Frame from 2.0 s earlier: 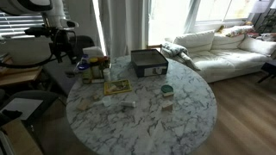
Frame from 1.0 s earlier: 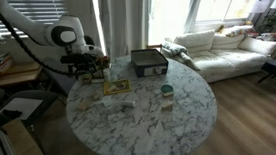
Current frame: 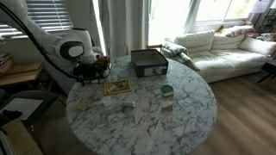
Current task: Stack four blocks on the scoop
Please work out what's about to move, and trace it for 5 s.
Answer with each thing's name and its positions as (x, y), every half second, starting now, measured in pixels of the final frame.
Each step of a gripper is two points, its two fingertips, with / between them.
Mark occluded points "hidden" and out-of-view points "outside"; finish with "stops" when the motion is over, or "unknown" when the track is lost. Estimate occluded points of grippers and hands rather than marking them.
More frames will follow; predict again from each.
small wooden block: (96, 98) (96, 98) (96, 98) (96, 98) (96, 98) (98, 96) (97, 89) (98, 90) (101, 94) (103, 97) (103, 100)
gripper: (99, 84)/(85, 86) (101, 88)/(88, 91) (101, 90)/(88, 94) (102, 91)/(90, 95) (99, 95)/(94, 96) (100, 93)/(96, 95) (99, 84)/(93, 85) (103, 89)/(97, 89) (104, 91)/(99, 91) (107, 94)/(102, 94) (107, 96)/(101, 97)

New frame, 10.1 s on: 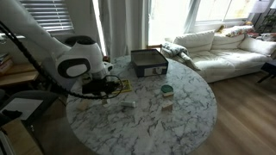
gripper: (107, 98)/(102, 99) (107, 98)/(101, 99) (108, 98)/(100, 99) (109, 94)/(93, 96) (94, 82)/(77, 83) (94, 83)/(77, 83) (87, 86)/(70, 84) (84, 93)/(68, 91) (85, 96)/(70, 96) (85, 96)/(70, 96) (86, 100)/(71, 99)

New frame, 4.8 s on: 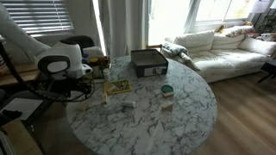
long wooden block: (83, 105) (83, 105) (83, 105) (83, 105) (83, 105) (83, 103) (79, 96) (79, 91) (82, 91) (88, 93) (95, 95)
gripper: (86, 98)/(71, 97) (86, 102)/(71, 101) (88, 103)/(73, 102) (89, 105)/(75, 103) (88, 105)/(79, 104) (88, 103)/(79, 102) (84, 98)/(75, 97) (85, 93)/(76, 90) (86, 93)/(78, 90) (95, 94)/(89, 89) (101, 97)/(98, 91)

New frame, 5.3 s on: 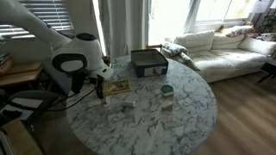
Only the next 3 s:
gripper: (101, 98)/(100, 91) (101, 100)/(101, 93) (101, 100)/(101, 93) (103, 99)/(102, 92) (104, 100)/(103, 93) (105, 99)/(103, 89) (106, 94)/(104, 83)

